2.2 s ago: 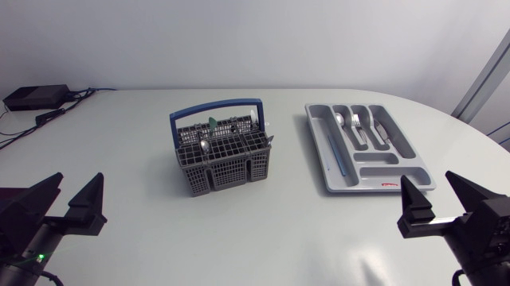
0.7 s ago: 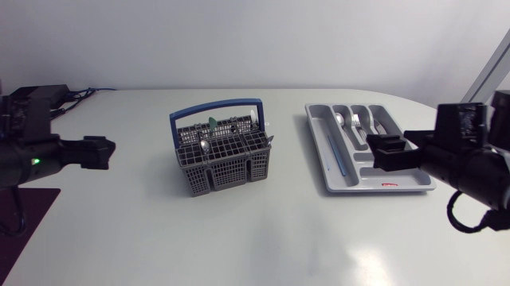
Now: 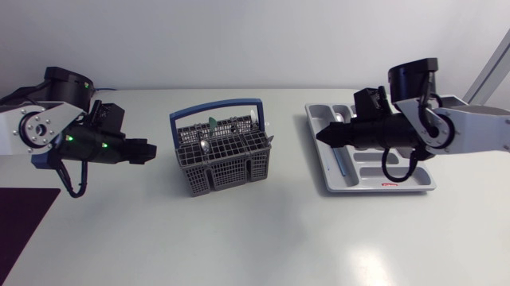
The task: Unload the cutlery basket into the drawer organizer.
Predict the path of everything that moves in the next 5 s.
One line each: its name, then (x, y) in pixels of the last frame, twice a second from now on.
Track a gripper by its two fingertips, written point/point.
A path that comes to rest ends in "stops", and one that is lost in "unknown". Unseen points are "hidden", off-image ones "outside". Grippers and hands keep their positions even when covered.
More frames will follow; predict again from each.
small metal spoon: (209, 160) (208, 160) (207, 160) (205, 165) (205, 168) (206, 168) (206, 168) (206, 168) (204, 163) (201, 154) (194, 144)
small metal spoon: (265, 150) (264, 151) (263, 153) (262, 166) (263, 173) stops
robot's left gripper: (145, 160)/(157, 161) (166, 162)/(170, 163) (175, 163)/(179, 163) (173, 163)/(177, 164) (174, 165)/(178, 165) (151, 143)/(161, 143) (191, 160)/(207, 163) (203, 161)/(213, 163) (208, 162)/(211, 162) (201, 146)/(203, 146) (188, 141)/(190, 142)
robot's right gripper: (316, 138)/(324, 138) (280, 141)/(280, 141) (265, 150)/(265, 150) (261, 174)/(261, 174) (274, 168)/(274, 168) (289, 160)/(306, 158) (290, 165)/(314, 160) (295, 169)/(319, 163) (300, 175)/(324, 169) stops

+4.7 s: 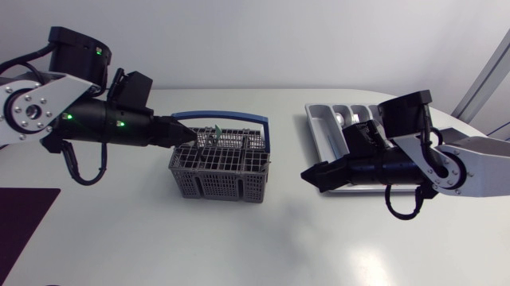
small metal spoon: (200, 151) (190, 139) (233, 168) (277, 198) (280, 199) (286, 200) (284, 200) stops
robot's left gripper: (196, 143)/(198, 144) (183, 134)/(185, 134) (241, 175)/(243, 177) (272, 198)/(273, 200) (279, 199)/(280, 201) stops
robot's right gripper: (300, 177)/(323, 170) (304, 173)/(327, 162) (300, 193)/(320, 164) (291, 222)/(301, 179) (286, 222)/(289, 200) (283, 216)/(285, 206) (283, 214)/(284, 210) (281, 207)/(282, 202) (279, 216)/(283, 192) (274, 213)/(276, 202) (275, 210)/(275, 208)

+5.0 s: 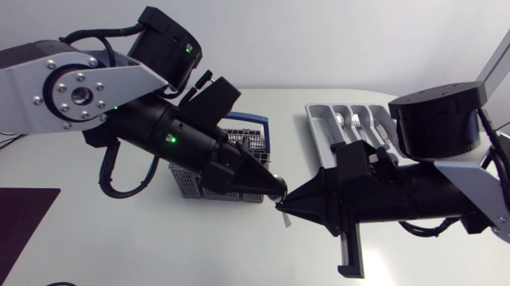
small metal spoon: (281, 199) (283, 203) (339, 178) (376, 169) (388, 172) (389, 177) (385, 182) stops
robot's left gripper: (281, 199)/(283, 201) (270, 174)/(279, 183) (224, 131)/(241, 138) (223, 165)/(244, 184) (243, 167)/(264, 192) (245, 168)/(266, 193) (245, 169)/(266, 193) (246, 168)/(267, 192) (254, 172)/(272, 193) (258, 166)/(269, 179) (262, 167)/(265, 170)
robot's right gripper: (275, 210)/(275, 208) (277, 211)/(277, 210) (333, 184)/(333, 184) (372, 175)/(372, 175) (386, 171)/(386, 171) (395, 182)/(395, 181) (385, 185)/(398, 163) (403, 175)/(424, 147) (397, 178)/(420, 152) (389, 183)/(413, 154) (387, 188)/(412, 158)

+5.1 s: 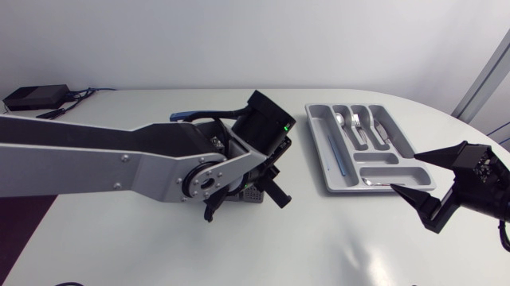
robot's left gripper: (262, 167)/(265, 170) (261, 154)/(263, 157) (253, 129)/(256, 131) (253, 133)/(256, 136) (209, 157)/(218, 170) (170, 170)/(183, 189) (157, 178)/(173, 201) (155, 183)/(174, 210) (148, 183)/(167, 208) stops
robot's right gripper: (387, 188)/(412, 158) (385, 187)/(410, 157) (375, 183)/(404, 151) (361, 187)/(388, 155) (338, 238)/(352, 195) outside/(292, 242) outside/(252, 264) outside outside outside outside

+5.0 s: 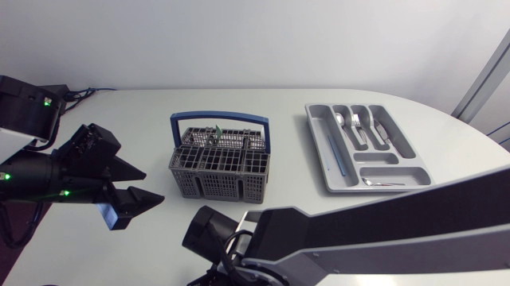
robot's left gripper: (146, 182)/(165, 208) (147, 181)/(165, 207) (143, 179)/(161, 203) (141, 177)/(159, 203) (141, 180)/(158, 205) (144, 185)/(161, 211) (147, 192)/(164, 219) (148, 195)/(165, 222) (149, 196)/(167, 227) stops
robot's right gripper: outside outside outside outside (234, 277)/(233, 272) (241, 284)/(237, 269) outside/(229, 269) (225, 280)/(224, 274) (224, 276)/(223, 265) outside/(222, 266) (219, 279)/(219, 273)

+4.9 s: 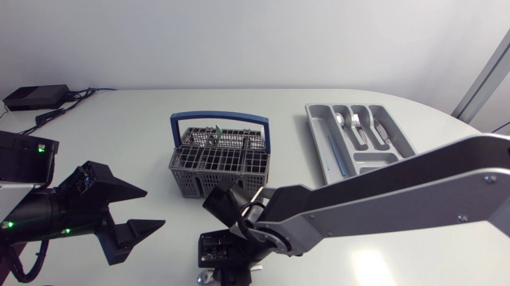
small metal spoon: (227, 273) (222, 273) (222, 270) (222, 259) (217, 231) (218, 225) (219, 219) (220, 218) (223, 215) (226, 212) (228, 210)
robot's left gripper: (148, 199)/(166, 231) (149, 200)/(167, 232) (149, 204)/(167, 236) (152, 209)/(169, 246) (164, 215)/(181, 257) (180, 203)/(197, 245) (188, 198)/(204, 237) (195, 200)/(206, 228) (206, 208)/(209, 218) (208, 212)/(209, 216) (212, 207)/(212, 210)
robot's right gripper: (220, 281)/(219, 271) (218, 278)/(218, 276) (219, 271)/(219, 269) (221, 262)/(221, 261) (215, 235)/(216, 234) (209, 229)/(210, 228) (212, 224)/(212, 223) (215, 222)/(215, 221) (217, 219)/(217, 218) (220, 222)/(221, 218) (226, 211)/(234, 174)

